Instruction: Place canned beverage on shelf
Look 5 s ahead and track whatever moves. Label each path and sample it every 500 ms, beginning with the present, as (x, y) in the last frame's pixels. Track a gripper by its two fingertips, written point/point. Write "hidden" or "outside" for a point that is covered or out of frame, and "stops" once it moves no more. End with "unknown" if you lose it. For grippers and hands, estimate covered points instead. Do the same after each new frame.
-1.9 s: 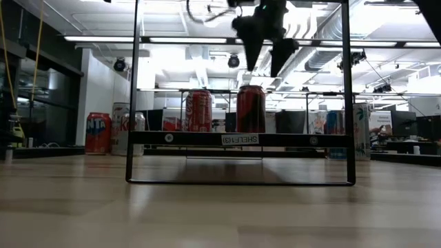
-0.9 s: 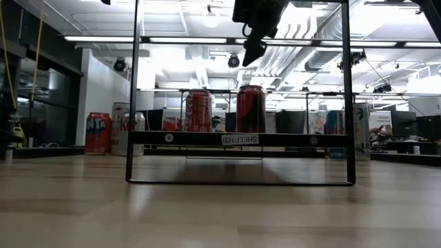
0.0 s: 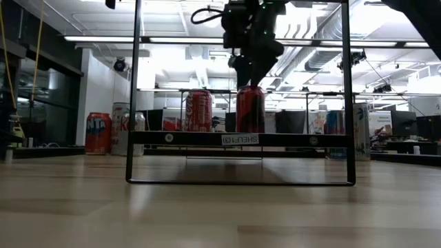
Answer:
red Coca-Cola can: (251, 112) (250, 112) (249, 110) (246, 107) (238, 103) (240, 103) stops
robot's right gripper: (251, 89)/(239, 93) (253, 101)/(239, 103) (251, 99)/(243, 101) (255, 93)/(232, 93) (248, 87)/(224, 89) (248, 87)/(224, 89) (249, 87)/(221, 88) (235, 43)/(210, 52) (233, 48)/(254, 63) (231, 79)/(257, 89) (224, 87)/(250, 97)

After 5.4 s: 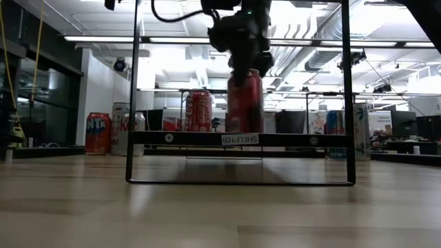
robot's right gripper: (240, 86)/(250, 95) (259, 88)/(233, 91) (249, 87)/(228, 91) (248, 87)/(227, 90) (239, 79)/(216, 81) (228, 33)/(242, 59) (217, 64)/(248, 79) (229, 89)/(260, 97) (232, 90)/(251, 96) (258, 88)/(242, 94) (258, 93)/(242, 96)

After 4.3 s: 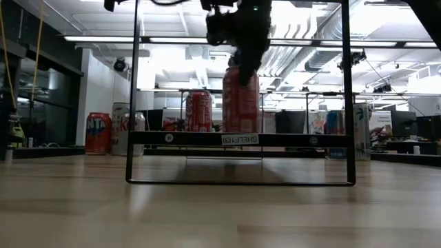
robot's right gripper: (247, 87)/(244, 95) (259, 91)/(242, 96) (253, 87)/(238, 90) (251, 89)/(239, 93) (250, 88)/(239, 94) (248, 87)/(237, 94) (241, 87)/(232, 93) (242, 87)/(228, 92) (227, 58)/(216, 66) (199, 14)/(205, 33) outside/(213, 27)

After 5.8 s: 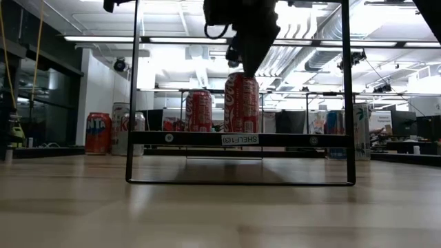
red Coca-Cola can: (241, 105) (241, 105) (241, 105) (239, 107) (237, 109) (235, 112) (234, 113) stops
robot's left gripper: outside outside (150, 11)/(153, 1) (164, 31)/(164, 31) (163, 34)/(163, 34) (163, 36)/(163, 36) stops
robot's right gripper: (250, 78)/(250, 79) (261, 75)/(261, 75) (247, 87)/(247, 87) (245, 88)/(245, 88) (236, 90)/(236, 90) (235, 93)/(235, 93) (233, 103)/(233, 103) (236, 104)/(236, 104) (233, 103)/(233, 103) (256, 103)/(256, 103) (248, 104)/(248, 104)

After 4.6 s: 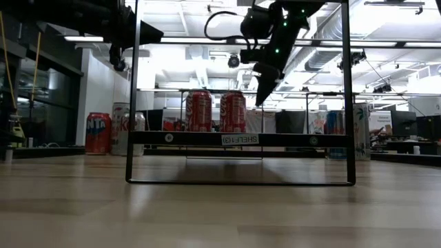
red Coca-Cola can: (233, 115) (233, 115) (228, 116) (223, 115) stops
robot's left gripper: (163, 38)/(163, 38) (163, 39)/(163, 39) (163, 39)/(163, 39) (163, 38)/(163, 38) (165, 22)/(166, 20) (165, 10)/outside outside (171, 5)/outside stops
robot's right gripper: (256, 105)/(256, 105) (246, 104)/(246, 104) (242, 103)/(242, 103) (243, 102)/(243, 102) (275, 58)/(275, 58) (284, 40)/(284, 40) (285, 37)/(285, 37) (287, 34)/(295, 45) (287, 28)/(292, 44) outside/(332, 25) outside

